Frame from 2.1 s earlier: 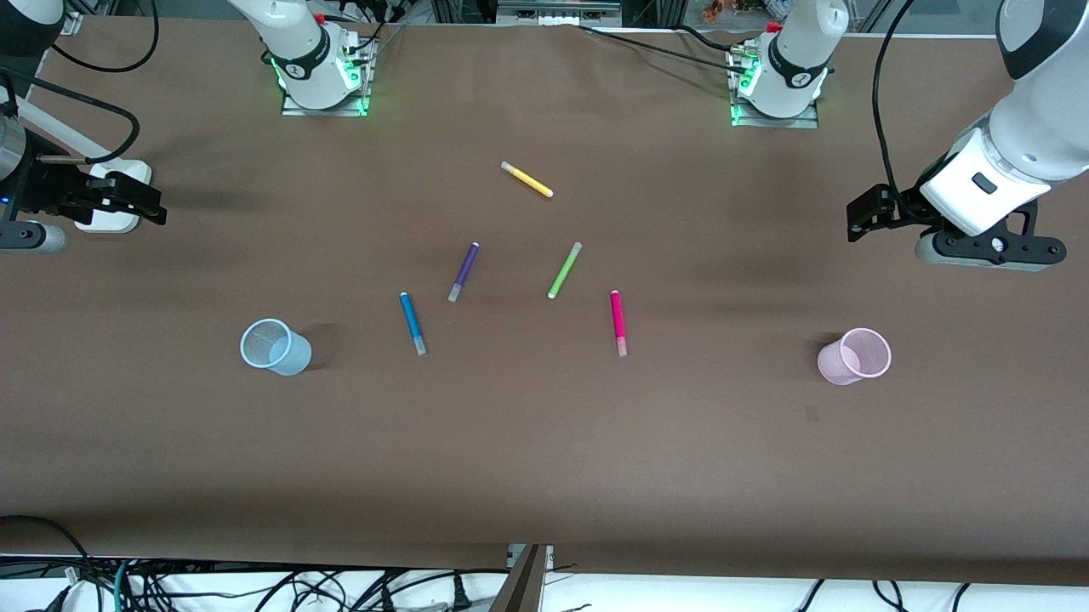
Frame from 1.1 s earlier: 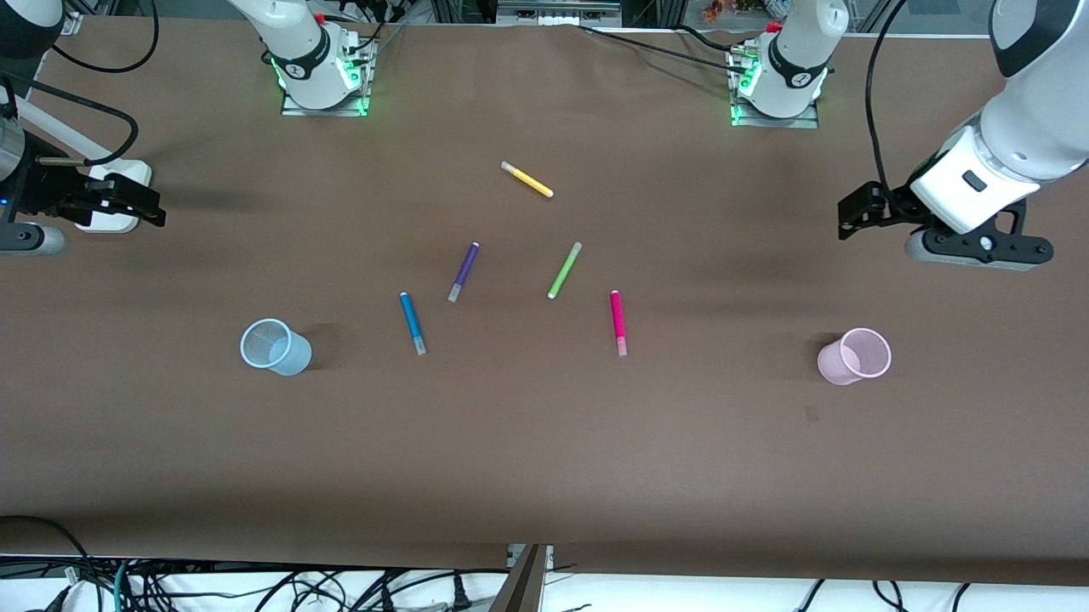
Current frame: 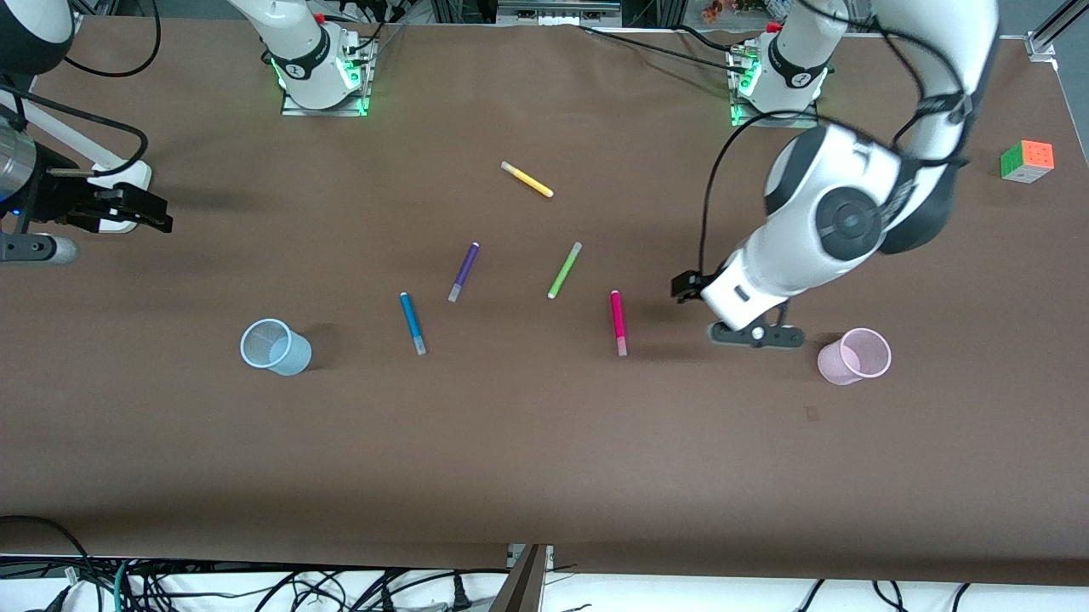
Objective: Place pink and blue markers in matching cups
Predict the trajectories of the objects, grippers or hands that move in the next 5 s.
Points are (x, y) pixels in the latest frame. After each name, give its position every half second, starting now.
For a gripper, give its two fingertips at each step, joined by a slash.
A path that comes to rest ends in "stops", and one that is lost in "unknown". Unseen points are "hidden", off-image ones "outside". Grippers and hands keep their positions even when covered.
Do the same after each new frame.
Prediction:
pink marker: (618, 323) (618, 323) hidden hidden hidden hidden (699, 326) (758, 328) (825, 324) (855, 323) (869, 323)
blue marker: (412, 323) (412, 323) (412, 323) (412, 323) (412, 323) (412, 323) (412, 323) hidden hidden hidden (294, 349)
robot's left gripper: (681, 297)/(734, 302) (621, 309)/(670, 312) (600, 317)/(645, 319) (592, 321)/(635, 324) (600, 325)/(632, 327) (611, 330)/(619, 330) (668, 337)/(678, 337) (759, 334)/(768, 332) (822, 332)/(828, 328) (860, 336)/(862, 330) (867, 331)/(868, 325)
robot's right gripper: (101, 226)/(167, 226) (195, 280)/(256, 273) (295, 328)/(348, 316) (357, 354)/(403, 340) (385, 357)/(428, 343) (397, 352)/(429, 340) (412, 348)/(419, 345) (406, 367)/(414, 364) (361, 367)/(368, 360) (323, 361)/(327, 351) (310, 356)/(313, 346)

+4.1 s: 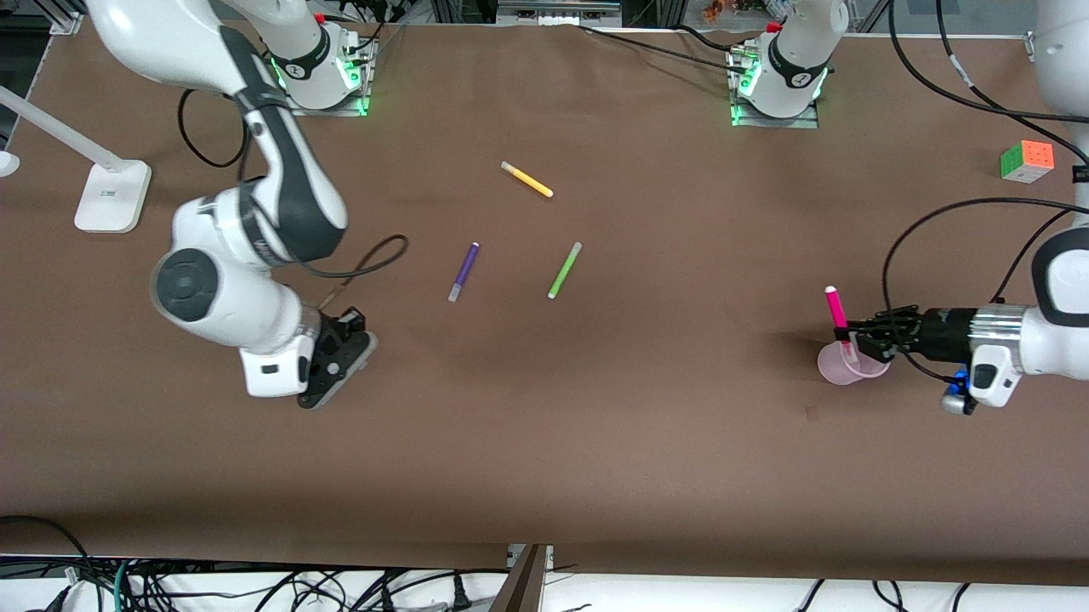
pink marker: (841, 323) (860, 323) (867, 324) (857, 325) (856, 326) (857, 341) (861, 348) stops
robot's left gripper: (836, 333)/(841, 327) (867, 334)/(868, 328) (862, 331)/(864, 325) (854, 332)/(855, 326) (853, 334)/(854, 328) (857, 344)/(858, 325) (881, 357)/(880, 331) (896, 364)/(899, 336) (935, 295)/(974, 280) (888, 238)/(953, 233) (856, 230)/(922, 228)
robot's right gripper: (350, 363)/(357, 356) (315, 362)/(319, 353) (307, 354)/(309, 344) (302, 347)/(303, 337) (297, 337)/(297, 328) (284, 334)/(284, 317) (268, 356)/(276, 306) (248, 358)/(278, 324) (254, 334)/(303, 328) (186, 304)/(247, 302) (100, 236)/(174, 237)

